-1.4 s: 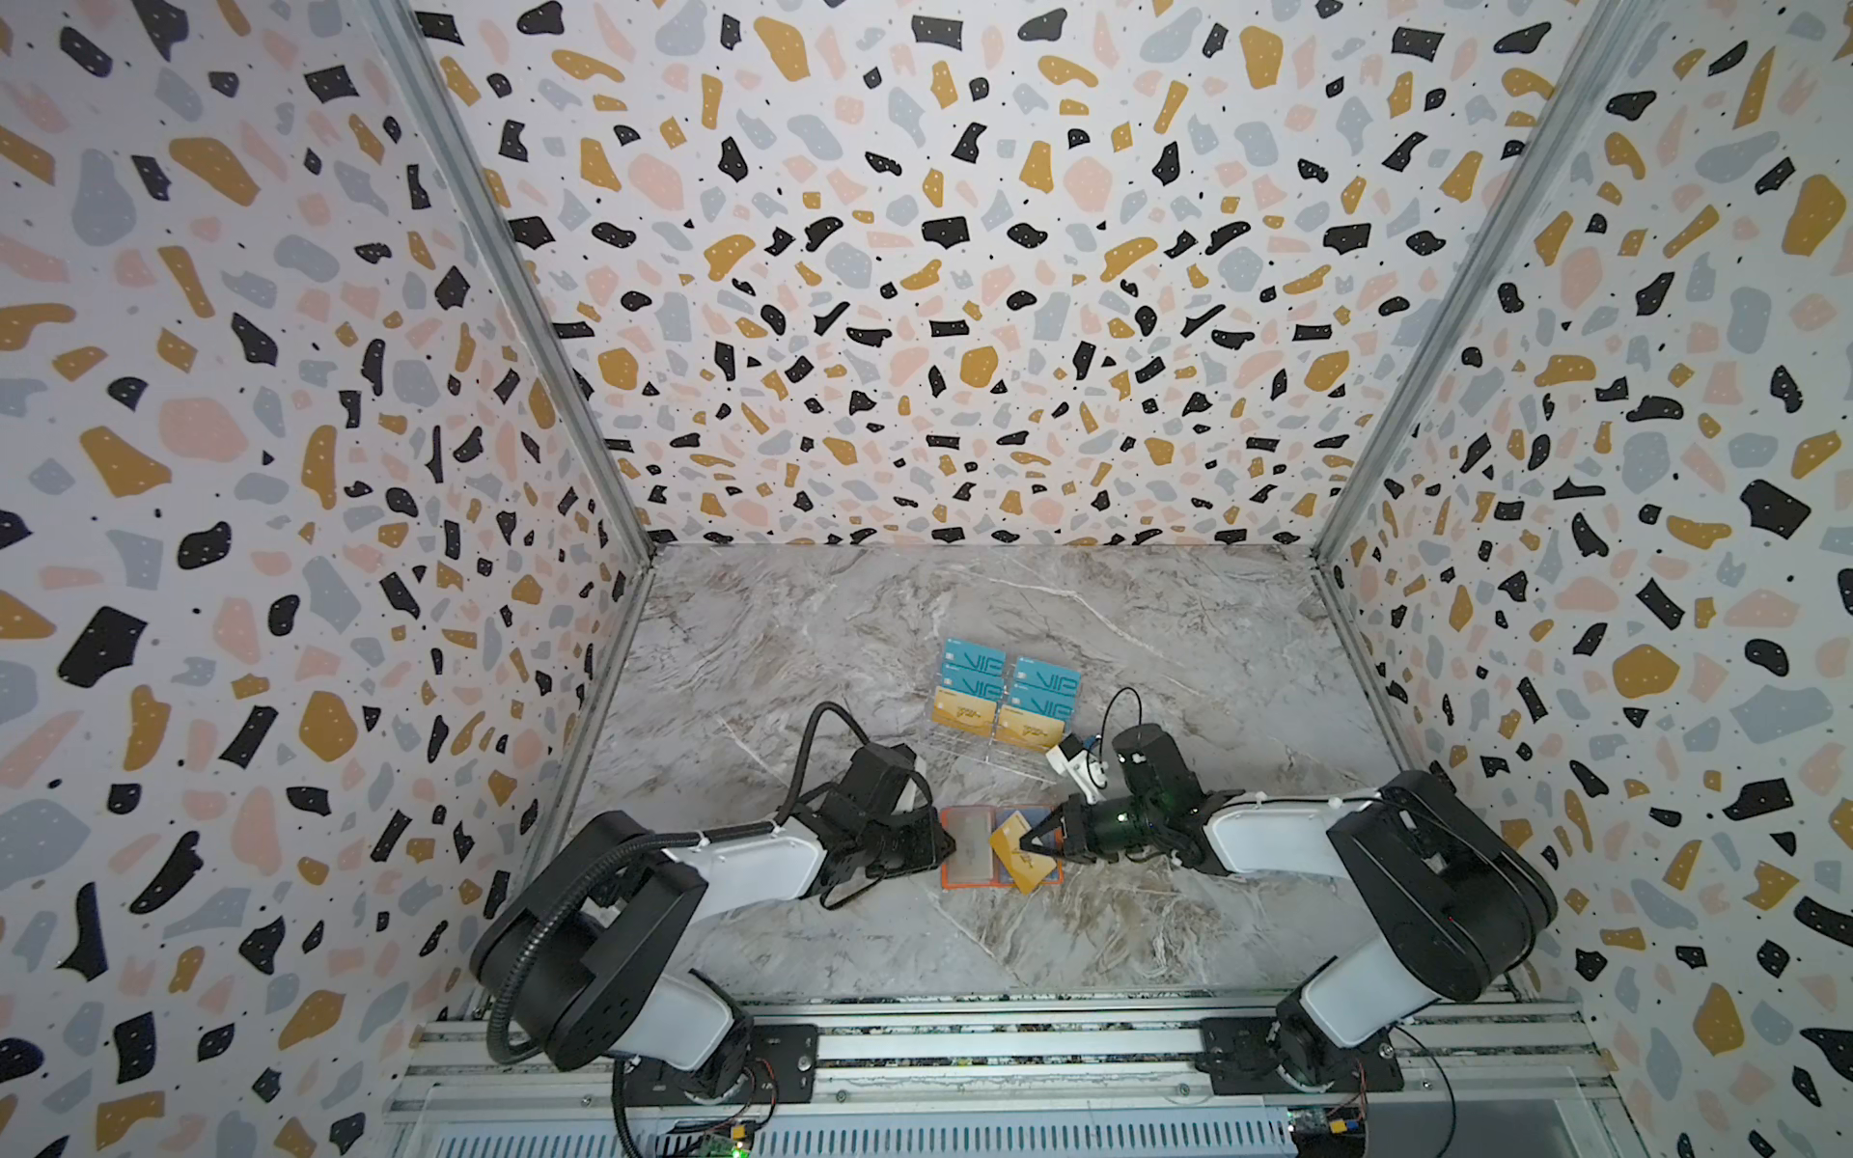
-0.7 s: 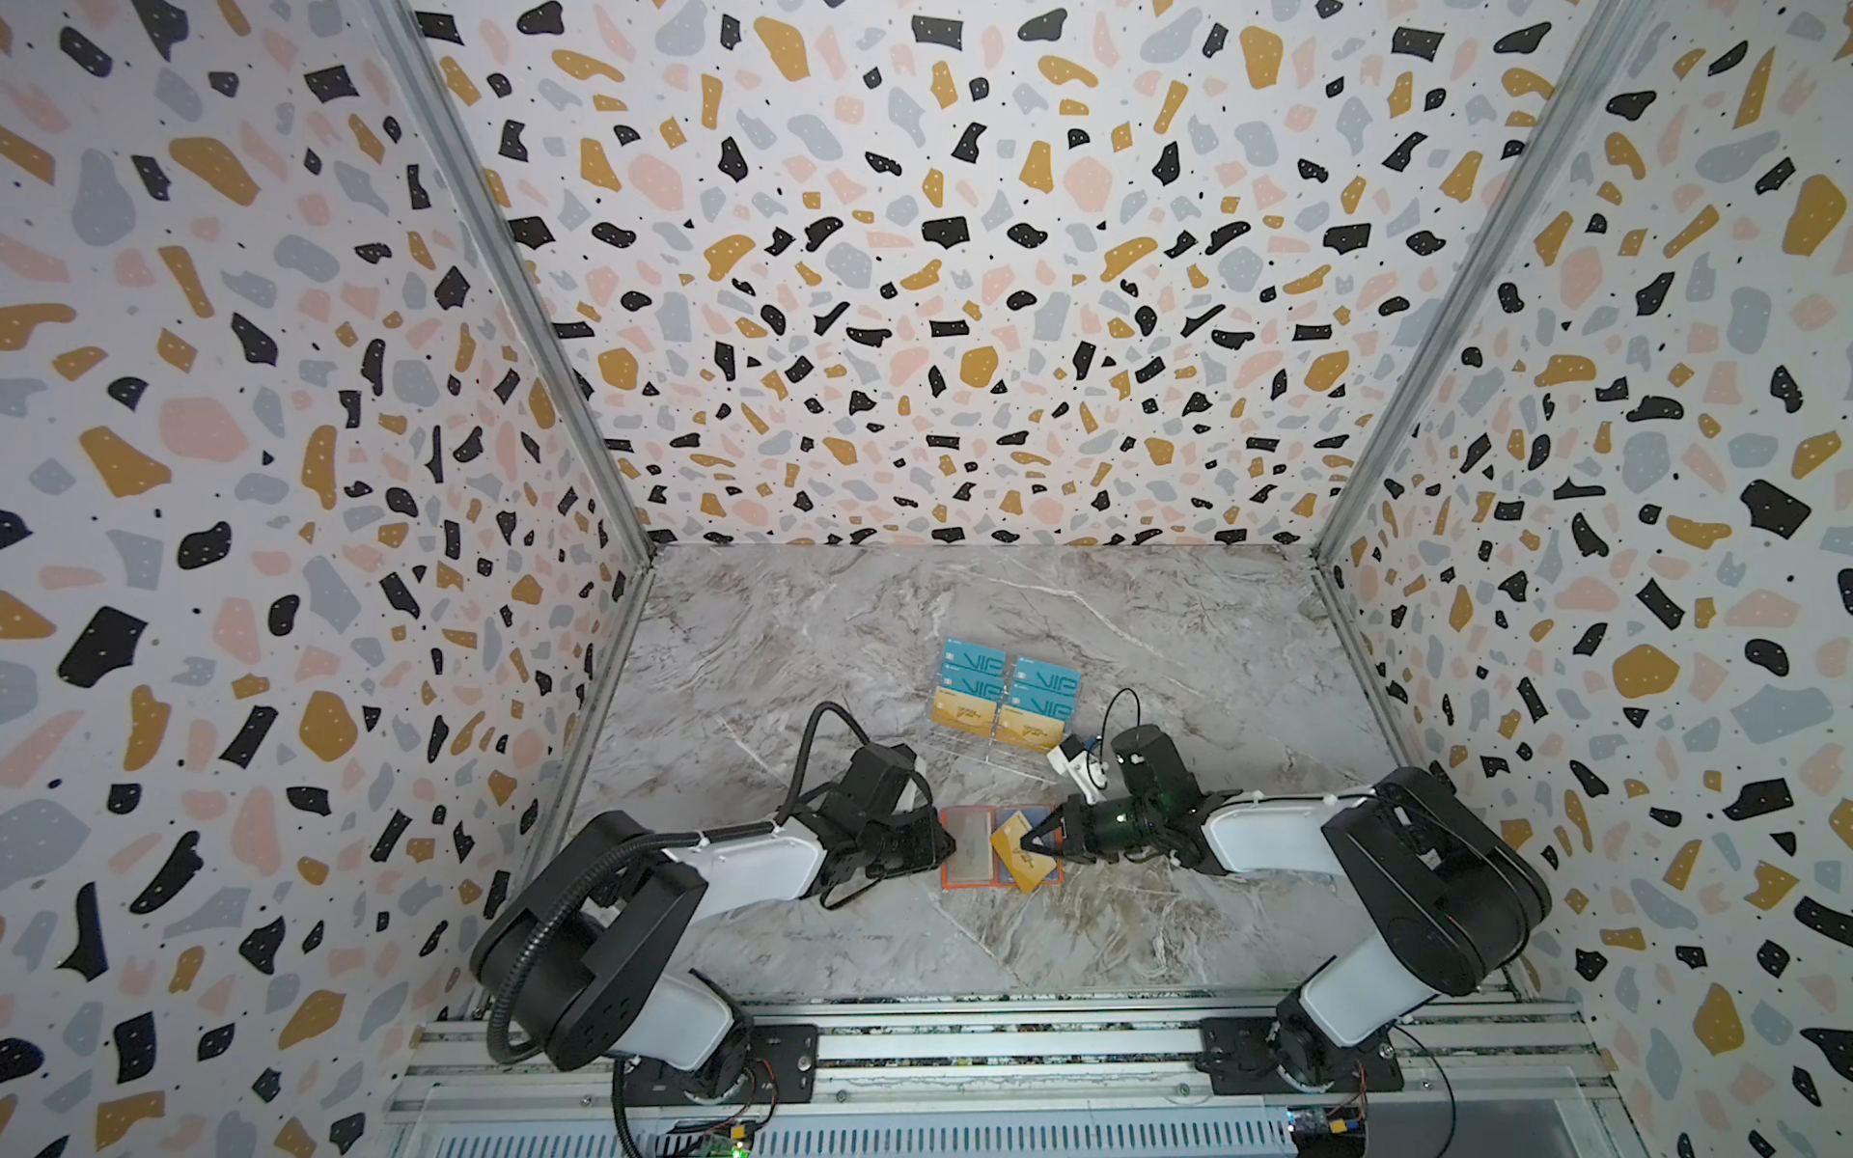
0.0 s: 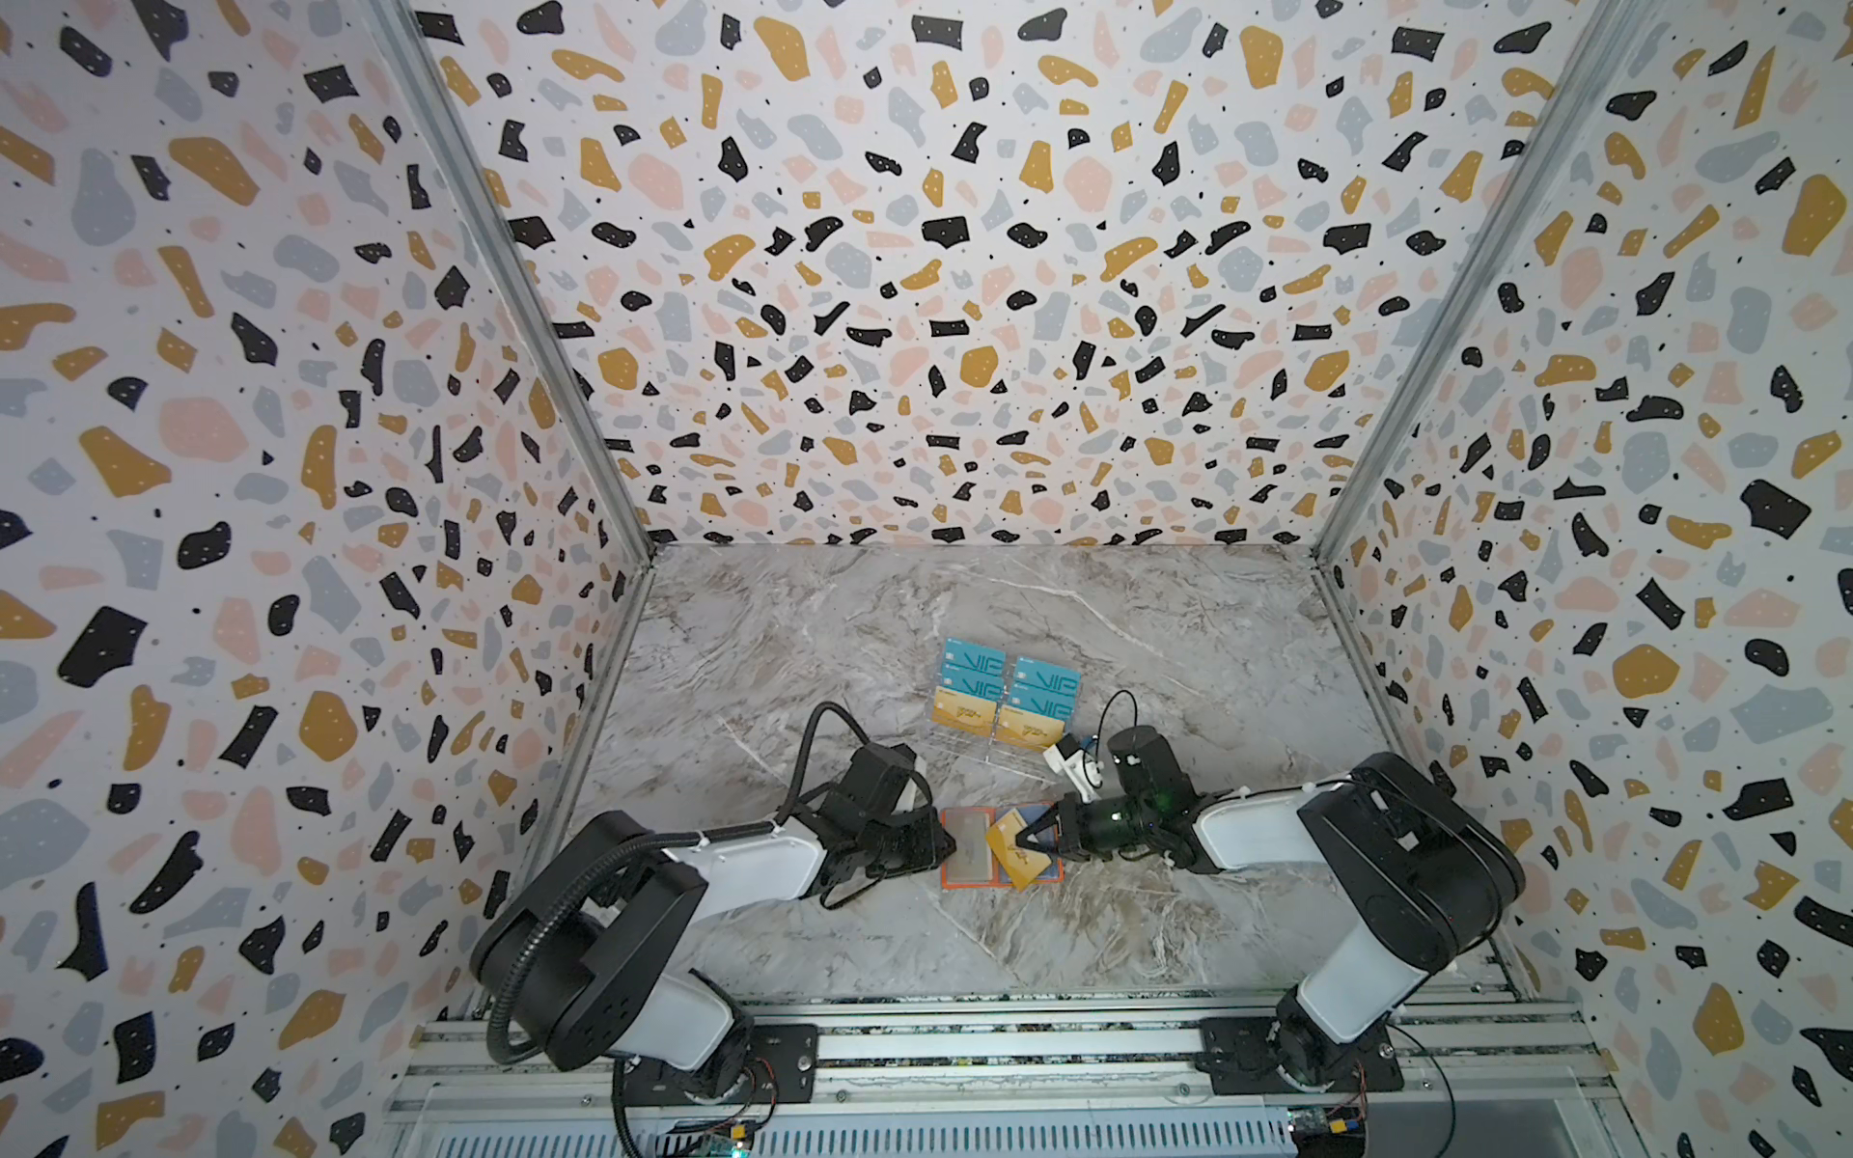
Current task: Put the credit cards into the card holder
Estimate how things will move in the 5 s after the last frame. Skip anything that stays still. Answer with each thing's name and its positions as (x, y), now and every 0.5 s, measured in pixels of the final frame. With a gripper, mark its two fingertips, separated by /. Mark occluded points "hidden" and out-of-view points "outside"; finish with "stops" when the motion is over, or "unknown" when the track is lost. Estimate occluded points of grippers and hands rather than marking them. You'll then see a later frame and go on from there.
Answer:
gold credit card: (1016, 848) (1012, 847) (1007, 846) (1005, 844) (1005, 842) (1005, 842) (1001, 842) (991, 842) stops
robot's right gripper: (1019, 838)/(1020, 839) (1011, 832)/(1011, 832) (1008, 833)/(1009, 834) (1005, 836)/(1006, 837) (1005, 836)/(1005, 836) (1009, 835)/(1009, 835) (1004, 835)/(1004, 835) (984, 832)/(989, 834) (971, 833)/(992, 834) (985, 828)/(1012, 827) (972, 839)/(996, 836)

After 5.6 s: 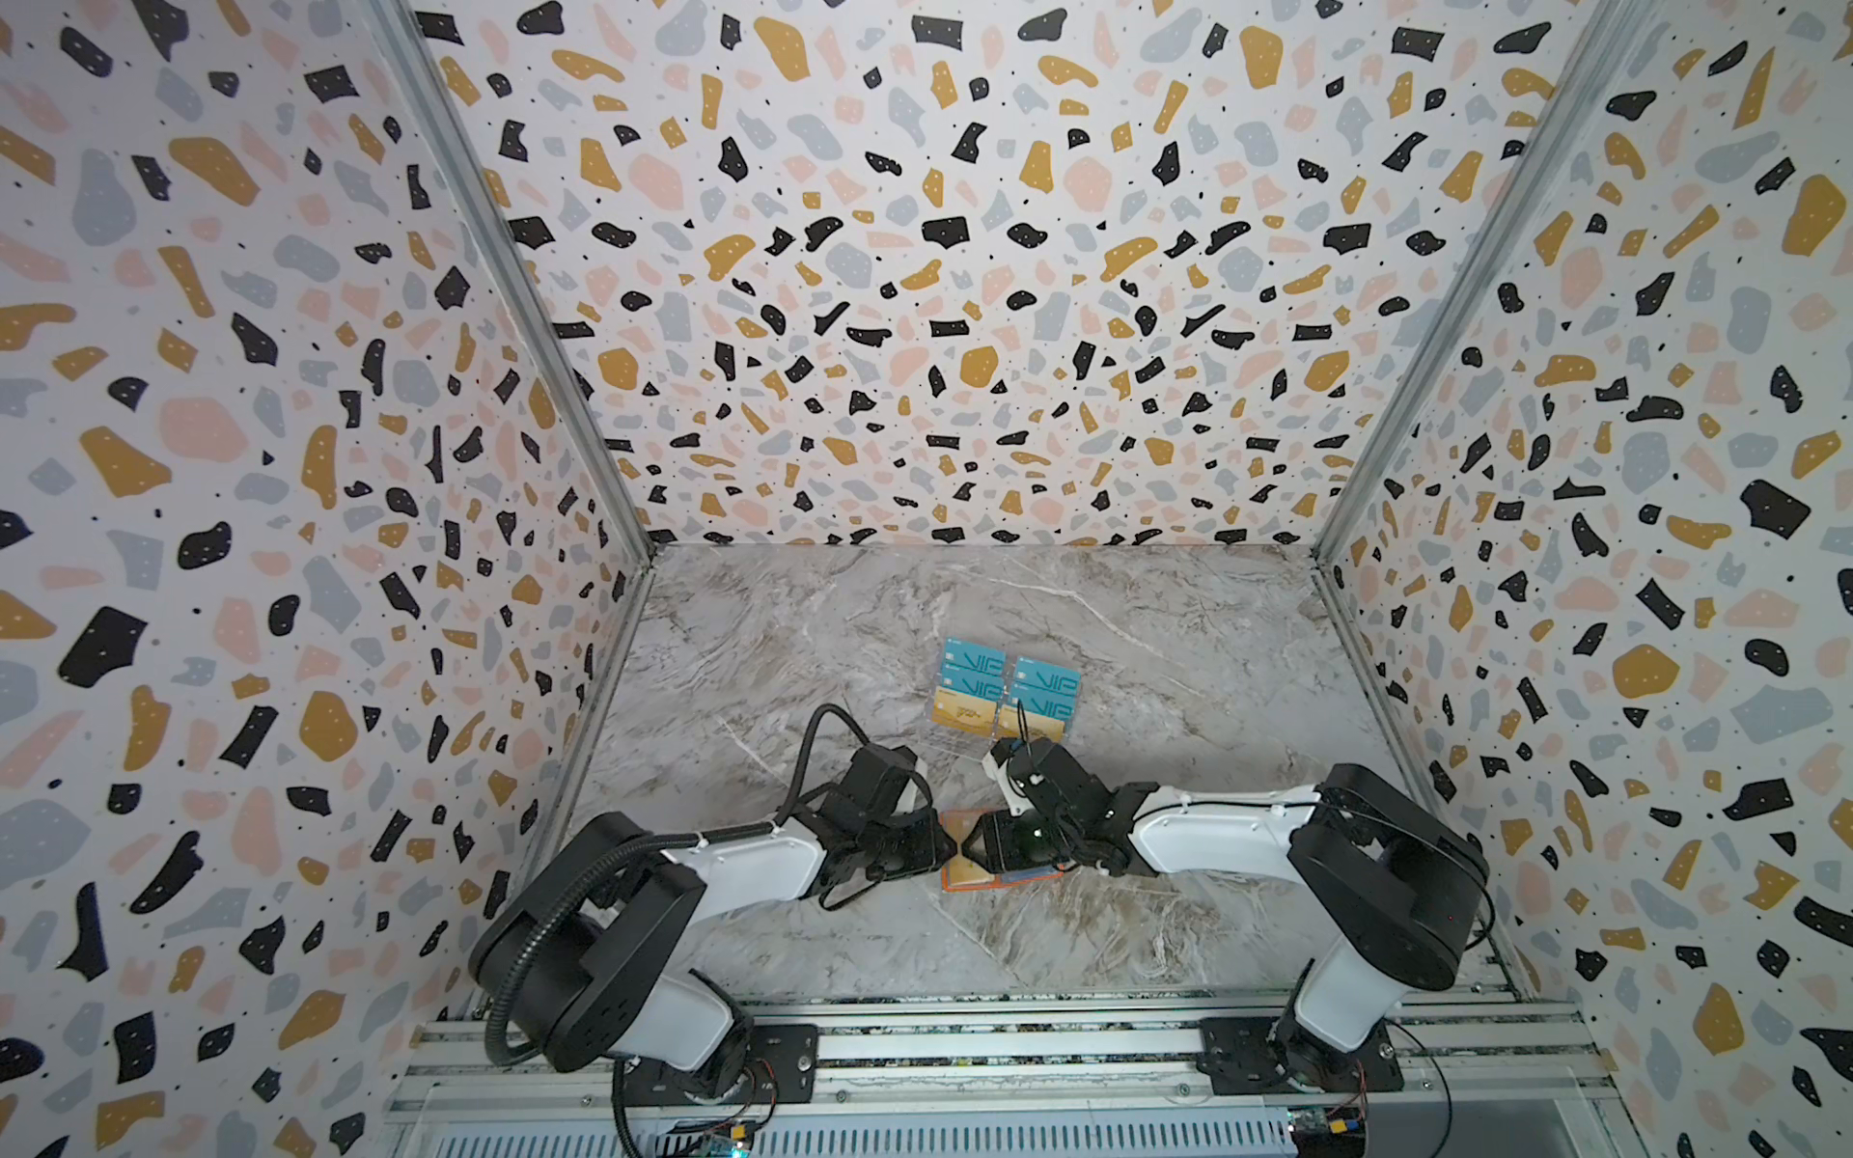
robot's left gripper: (946, 851)/(956, 848) (946, 851)/(956, 848) (939, 823)/(958, 818) (974, 805)/(991, 802) (1004, 824)/(1021, 821) (1003, 833)/(1022, 830) (1008, 835)/(1026, 830) (1010, 844)/(1026, 836) (1017, 839)/(1030, 830) stops
robot's right gripper: (959, 850)/(983, 848) (959, 850)/(985, 848) (990, 821)/(1012, 816) (1016, 826)/(1022, 824) (1030, 847)/(1034, 846) (1030, 843)/(1034, 842) (1030, 843)/(1034, 842) (1030, 843)/(1034, 842) (1030, 843)/(1035, 842) (1031, 842)/(1036, 841) (1041, 824)/(1045, 823)

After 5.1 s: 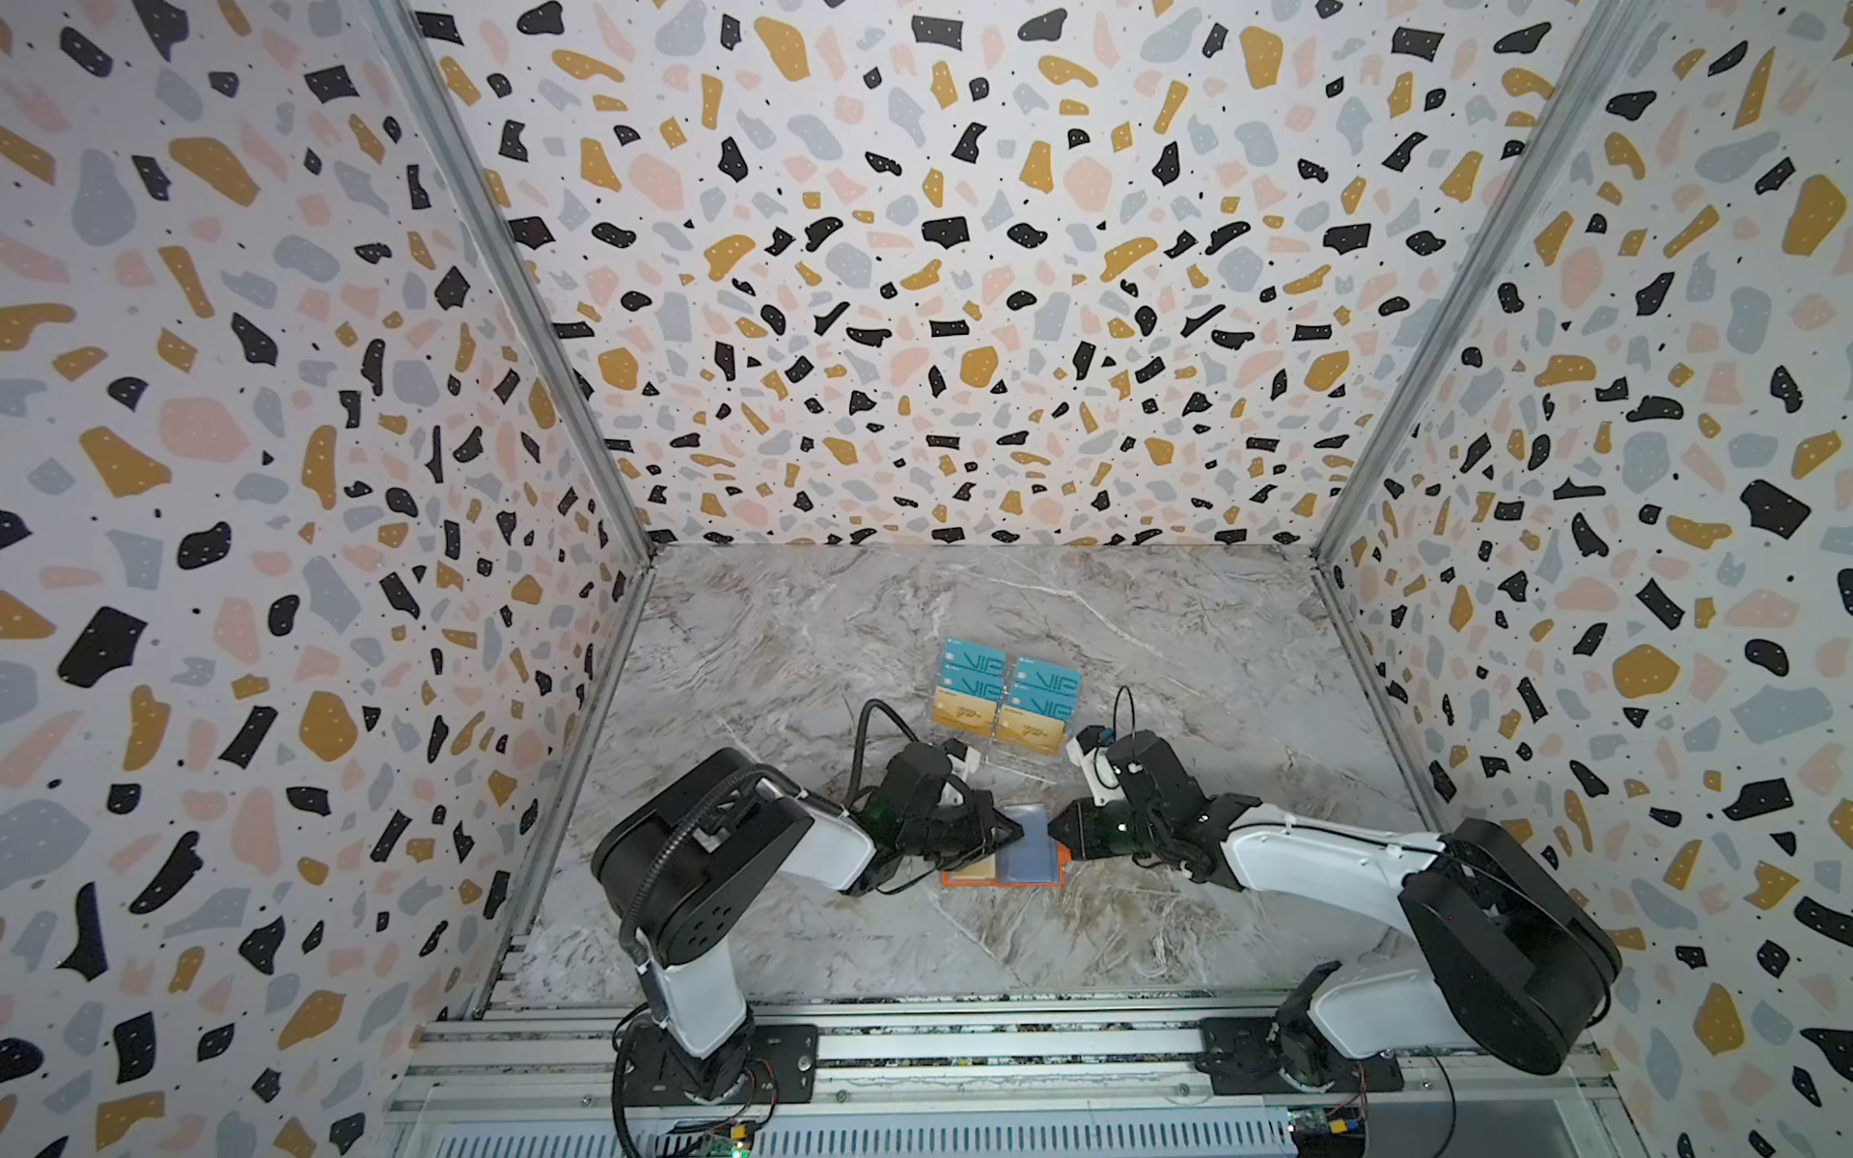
robot's left gripper: (1019, 831)/(1019, 831) (1016, 828)/(1016, 828) (1008, 836)/(1020, 829) (980, 820)/(1009, 809) (929, 820)/(953, 813) (921, 822)/(952, 809) (925, 832)/(951, 818) (901, 828)/(931, 812) (935, 811)/(950, 804) (943, 833)/(954, 827) (938, 839)/(948, 834)
robot's right gripper: (1048, 826)/(1052, 826) (1043, 831)/(1047, 831) (1030, 837)/(1033, 837) (1022, 842)/(1026, 842) (1001, 842)/(1008, 841) (981, 835)/(991, 834) (972, 838)/(982, 836) (964, 846)/(975, 841) (958, 845)/(970, 839) (961, 846)/(973, 841) (963, 810)/(976, 803)

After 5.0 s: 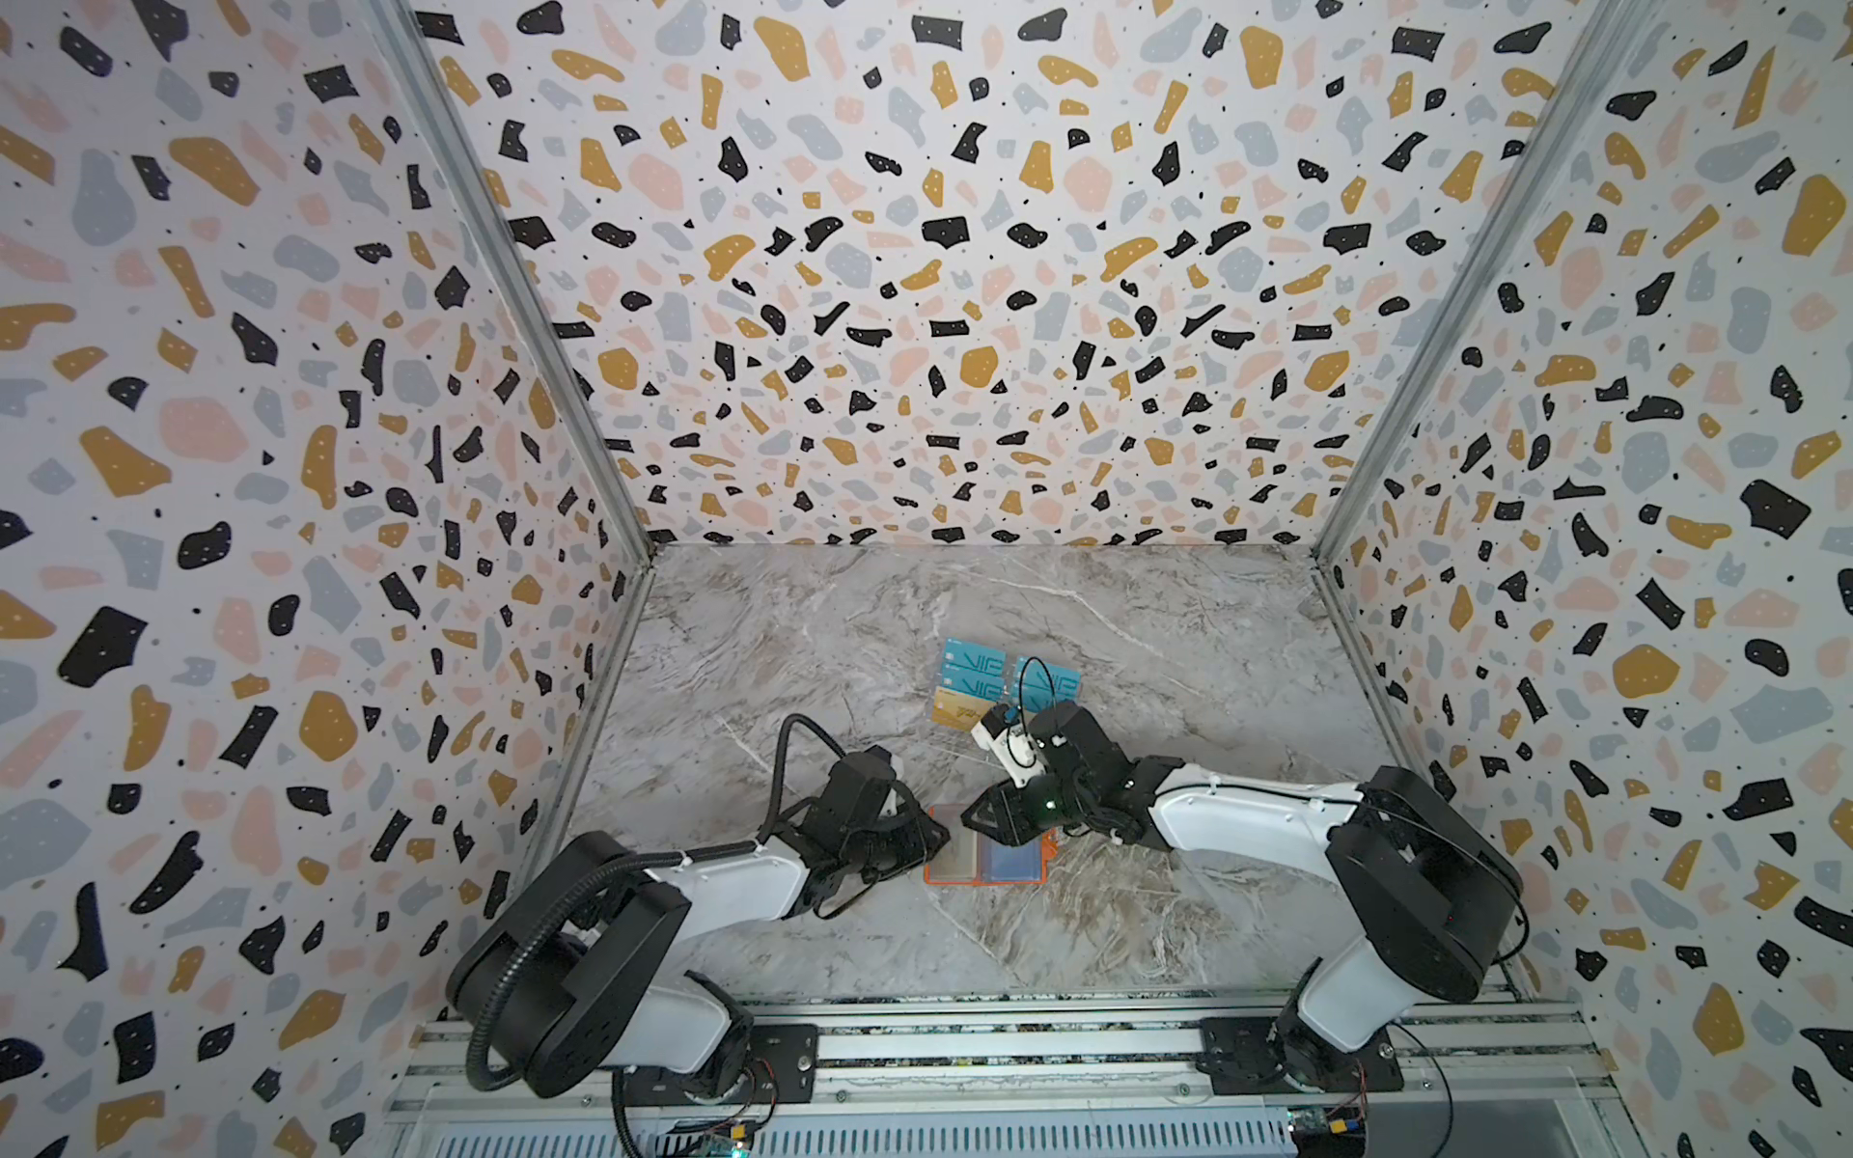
gold credit card: (1028, 730) hidden (1028, 730) (1028, 730) (1027, 730) (1025, 732) (1024, 727) (1021, 711) (1023, 751) (1026, 851) (1016, 852)
robot's right gripper: (963, 815)/(976, 809) (959, 734)/(979, 721) (977, 706)/(995, 689) (995, 714)/(1010, 699) (1005, 718)/(1019, 705) (1003, 727)/(1013, 717) (1008, 730)/(1009, 728) (1007, 716)/(1007, 716) (1013, 728)/(1014, 728) (1021, 835)/(1021, 835) (1014, 839)/(1015, 839)

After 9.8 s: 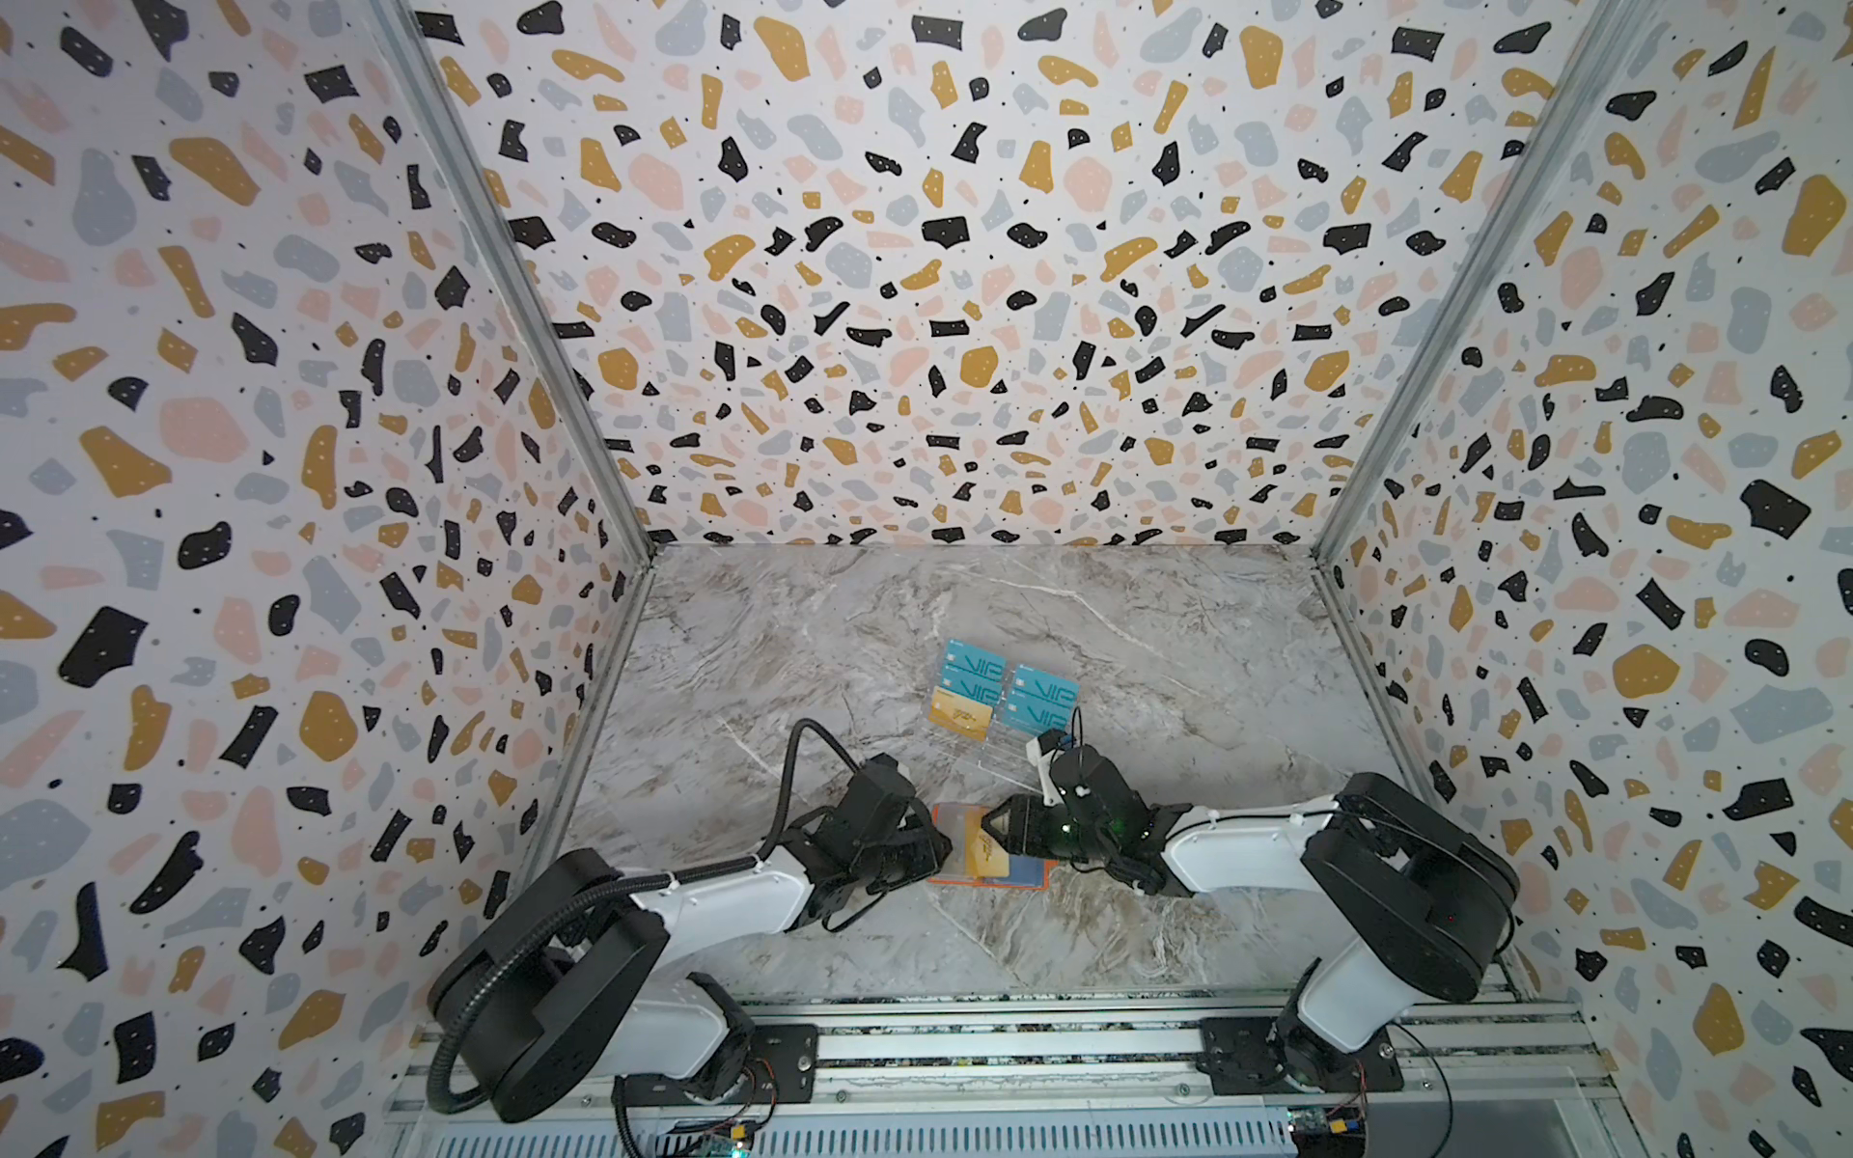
robot's left gripper: (939, 848)/(950, 844) (936, 839)/(947, 836) (933, 856)/(942, 853) (937, 861)/(945, 858) (935, 864)/(944, 860) (930, 859)/(940, 855) (933, 858)/(943, 855) (925, 851)/(935, 847) (968, 818)/(980, 813) (986, 831)/(1003, 825) (993, 829)/(1010, 822)
robot's right gripper: (982, 822)/(1005, 827) (971, 835)/(993, 839) (965, 847)/(988, 853) (945, 850)/(971, 852) (951, 859)/(983, 856) (958, 847)/(988, 842) (944, 849)/(972, 843) (954, 845)/(981, 839) (1002, 828)/(1013, 826) (1015, 838)/(1022, 836) (1016, 836)/(1023, 835)

